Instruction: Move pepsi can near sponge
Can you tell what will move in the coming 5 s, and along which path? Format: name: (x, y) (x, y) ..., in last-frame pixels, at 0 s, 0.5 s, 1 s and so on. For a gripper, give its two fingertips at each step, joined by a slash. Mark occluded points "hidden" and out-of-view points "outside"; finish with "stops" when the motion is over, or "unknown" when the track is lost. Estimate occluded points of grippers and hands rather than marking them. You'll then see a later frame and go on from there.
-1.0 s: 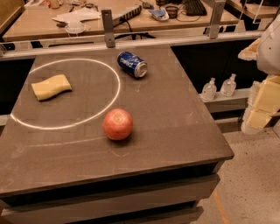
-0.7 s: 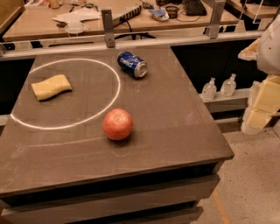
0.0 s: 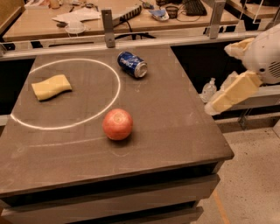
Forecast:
blue pepsi can: (132, 65) (132, 65) (132, 65) (132, 65) (132, 65) (132, 65) (132, 65) (126, 65) (119, 65) (101, 61) (87, 58)
robot gripper: (209, 110)/(226, 49) (192, 97)/(218, 41) (186, 92)/(215, 39) (169, 83)/(203, 39) (155, 80)/(188, 42) (141, 80)/(172, 47) (128, 81)/(156, 51) (123, 76)/(142, 54) (119, 72)/(128, 57) (105, 69)/(110, 52) (95, 66)/(98, 45)

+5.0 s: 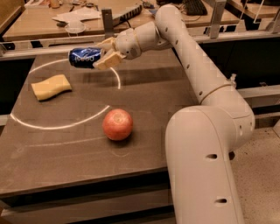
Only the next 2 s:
blue pepsi can: (87, 58) (101, 69) (103, 75) (99, 77) (95, 81)
robot gripper: (95, 66)/(98, 45) (110, 75)/(107, 57) (111, 81)/(109, 63) (108, 84)/(105, 63) (107, 89)/(100, 60)

